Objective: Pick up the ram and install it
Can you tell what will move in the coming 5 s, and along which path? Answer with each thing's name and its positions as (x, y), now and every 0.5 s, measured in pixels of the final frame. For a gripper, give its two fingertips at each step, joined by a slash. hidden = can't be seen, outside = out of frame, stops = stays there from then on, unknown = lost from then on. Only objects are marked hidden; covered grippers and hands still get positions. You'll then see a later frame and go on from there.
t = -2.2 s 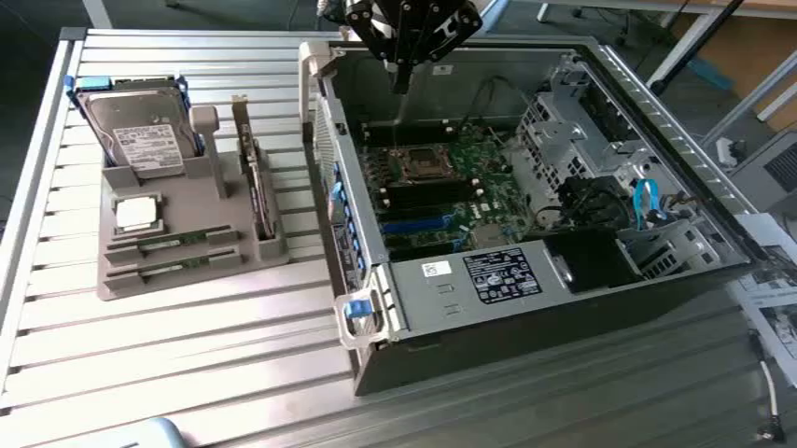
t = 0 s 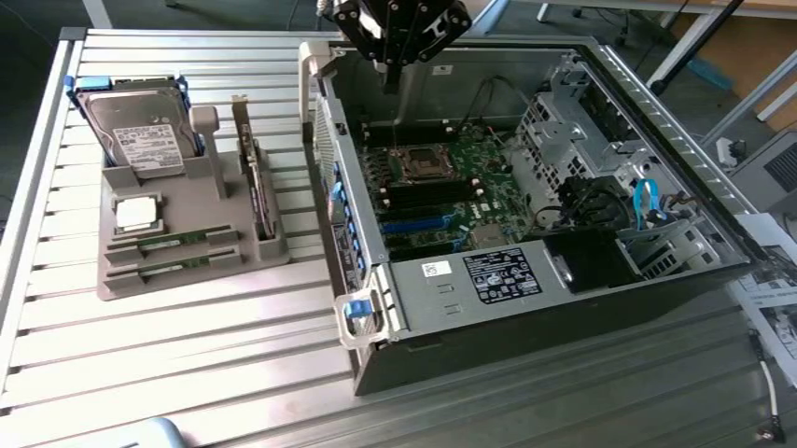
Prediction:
gripper: (390, 88)/(389, 88) (386, 88)/(386, 88) (381, 89)/(381, 89) (375, 89)/(375, 89) (368, 89)/(367, 89) (361, 89)/(360, 89) (353, 89)/(353, 89) (344, 90)/(344, 90) (335, 90)/(334, 90) (324, 90)/(323, 90) (312, 90)/(312, 90)

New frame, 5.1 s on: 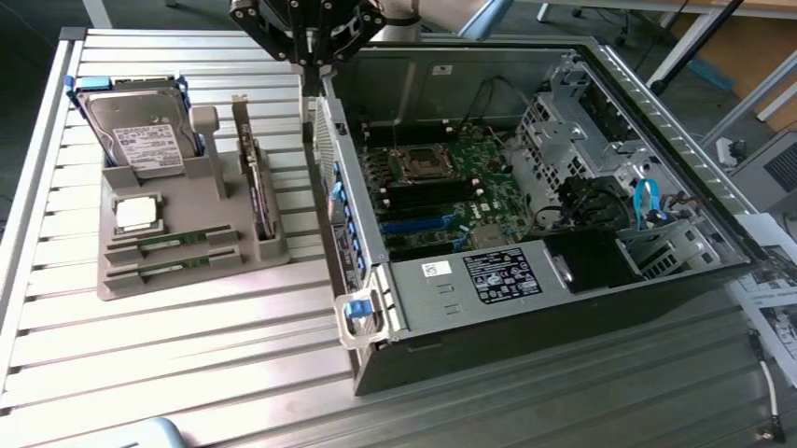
gripper: (310, 91)/(310, 90) (294, 91)/(294, 91) (281, 91)/(281, 91) (270, 92)/(270, 92) (256, 92)/(255, 92) (240, 92)/(239, 92) (225, 93)/(224, 93) (209, 93)/(209, 93) (195, 94)/(194, 94) (180, 94)/(179, 94) (167, 94)/(166, 94)

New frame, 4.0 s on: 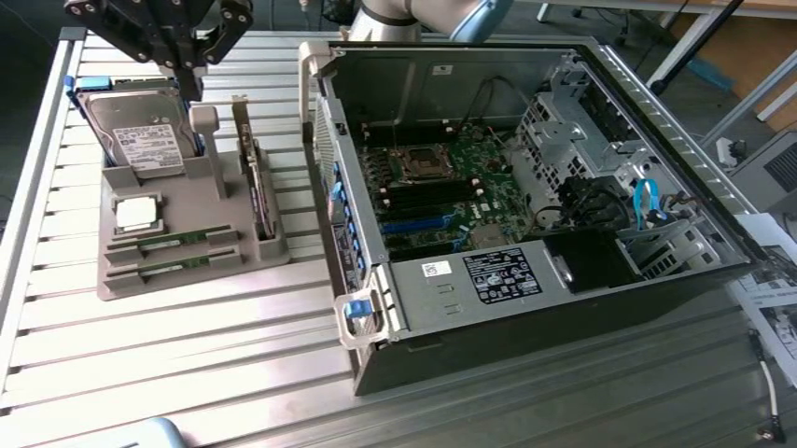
gripper: (195, 94)/(194, 94) (180, 94)/(179, 94) (167, 94)/(166, 94) (157, 95)/(156, 95) (157, 95)/(156, 95) (157, 95)/(156, 95) (157, 95)/(156, 95) (157, 96)/(156, 96) (157, 98)/(156, 98) stops

